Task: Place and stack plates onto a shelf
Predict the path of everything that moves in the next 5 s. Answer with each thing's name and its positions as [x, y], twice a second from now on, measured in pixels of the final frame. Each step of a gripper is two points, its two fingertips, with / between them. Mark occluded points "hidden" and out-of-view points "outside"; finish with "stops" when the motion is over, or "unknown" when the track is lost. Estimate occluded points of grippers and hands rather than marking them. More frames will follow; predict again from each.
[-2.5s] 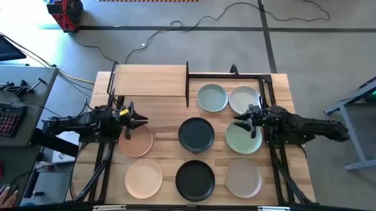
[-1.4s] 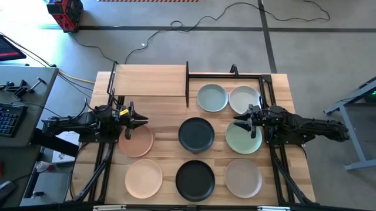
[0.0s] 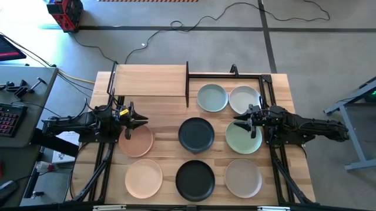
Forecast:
robot's left gripper: [148, 120]/[148, 122] [149, 120]/[148, 122] [148, 118]/[148, 121] [148, 118]/[148, 121] [146, 110]/[146, 113] [143, 104]/[143, 107] [141, 101]/[141, 103] [122, 87]/[122, 89] [120, 78]/[120, 80] [118, 66]/[119, 69] [122, 67]/[124, 70]
robot's right gripper: [234, 123]/[233, 118] [234, 123]/[233, 118] [234, 123]/[233, 118] [234, 123]/[233, 118] [234, 121]/[234, 118] [234, 117]/[234, 114] [234, 116]/[234, 114] [240, 107]/[239, 103] [254, 96]/[253, 90] [242, 86]/[245, 81] [233, 93]/[237, 88]

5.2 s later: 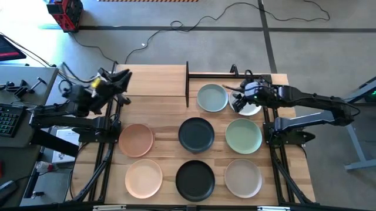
robot's left gripper: [131, 70]/[133, 72] [149, 77]/[151, 79] [157, 81]/[159, 83] stops
robot's right gripper: [233, 95]/[237, 91] [233, 99]/[238, 96] [236, 104]/[241, 101] [234, 110]/[239, 106] [232, 112]/[236, 108] [231, 113]/[235, 110] [232, 113]/[234, 111] [234, 112]/[234, 112] [235, 110]/[235, 110] [236, 107]/[236, 107] [238, 104]/[238, 104]

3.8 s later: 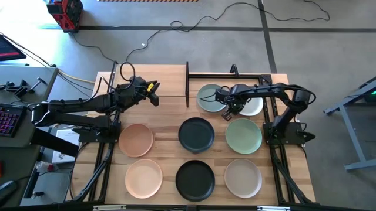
white plate: [247, 101] [247, 100] [247, 98] [245, 95] [239, 88] [233, 78] [230, 72] [216, 83] [206, 98] [203, 106] [201, 106]
robot's left gripper: [158, 81]/[160, 83] [158, 81]/[160, 83] [158, 81]/[160, 83] [161, 80]/[162, 82] [158, 69]/[159, 70] [154, 57]/[155, 59] [156, 60]/[158, 60] [165, 80]/[167, 81] [172, 93]/[173, 94] [176, 99]/[177, 99] [181, 100]/[182, 101]
robot's right gripper: [235, 112]/[235, 112] [236, 108]/[236, 108] [237, 105]/[237, 105] [239, 102]/[239, 102] [234, 100]/[234, 100] [231, 88]/[231, 88] [231, 86]/[231, 86] [222, 101]/[222, 101] [215, 116]/[215, 116] [213, 122]/[213, 122] [213, 121]/[213, 121]

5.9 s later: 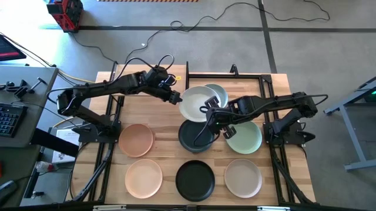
white plate: [200, 104] [199, 103] [199, 102] [198, 102] [195, 101] [187, 96] [174, 85] [161, 77] [161, 73] [165, 73] [165, 74]
robot's left gripper: [181, 100]/[182, 101] [181, 101]/[182, 102] [182, 100]/[182, 100] [182, 100]/[182, 100] [178, 98]/[178, 98] [172, 92]/[172, 92] [158, 83]/[158, 83] [138, 79]/[138, 79] [144, 76]/[144, 76] [149, 76]/[149, 76] [149, 76]/[149, 76]
robot's right gripper: [211, 118]/[211, 118] [208, 118]/[208, 118] [208, 118]/[208, 118] [208, 117]/[208, 116] [211, 117]/[209, 112] [212, 115]/[210, 110] [213, 112]/[211, 107] [215, 110]/[214, 104] stops

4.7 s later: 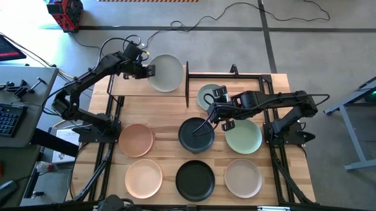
robot's left gripper: [149, 76]/[149, 76] [149, 77]/[149, 77] [150, 79]/[150, 79] [149, 79]/[150, 79] [149, 77]/[151, 76] [150, 77]/[152, 77] [154, 89]/[155, 90] [164, 112]/[164, 113] [176, 122]/[175, 124] [178, 124]/[177, 126] [179, 129]/[177, 131]
robot's right gripper: [215, 110]/[214, 104] [215, 108]/[214, 103] [215, 109]/[213, 103] [214, 108]/[213, 103] [213, 108]/[212, 102] [213, 109]/[212, 103] [212, 109]/[212, 104] [212, 113]/[212, 107] [211, 113]/[212, 108] [212, 120]/[214, 116] [213, 130]/[216, 126]

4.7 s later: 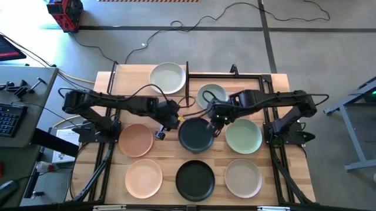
dark blue plate: [196, 135] [196, 135] [196, 135] [196, 135] [196, 135] [196, 135] [196, 134] [194, 132] [192, 127] [192, 120] [192, 117]
robot's left gripper: [178, 126]/[177, 129] [180, 131]/[178, 133] [182, 132]/[180, 134] [183, 133]/[182, 135] [183, 137]/[180, 140] [181, 139]/[178, 142] [182, 138]/[179, 140] [180, 141]/[180, 141] [179, 139]/[179, 139] [175, 131]/[175, 131] [176, 129]/[176, 129]
robot's right gripper: [212, 125]/[215, 121] [213, 133]/[217, 129] [214, 139]/[218, 135] [214, 138]/[217, 134] [214, 138]/[217, 134] [214, 138]/[217, 135] [214, 139]/[218, 135] [214, 138]/[217, 134] [212, 132]/[216, 129] [210, 120]/[215, 118] [209, 110]/[214, 109]

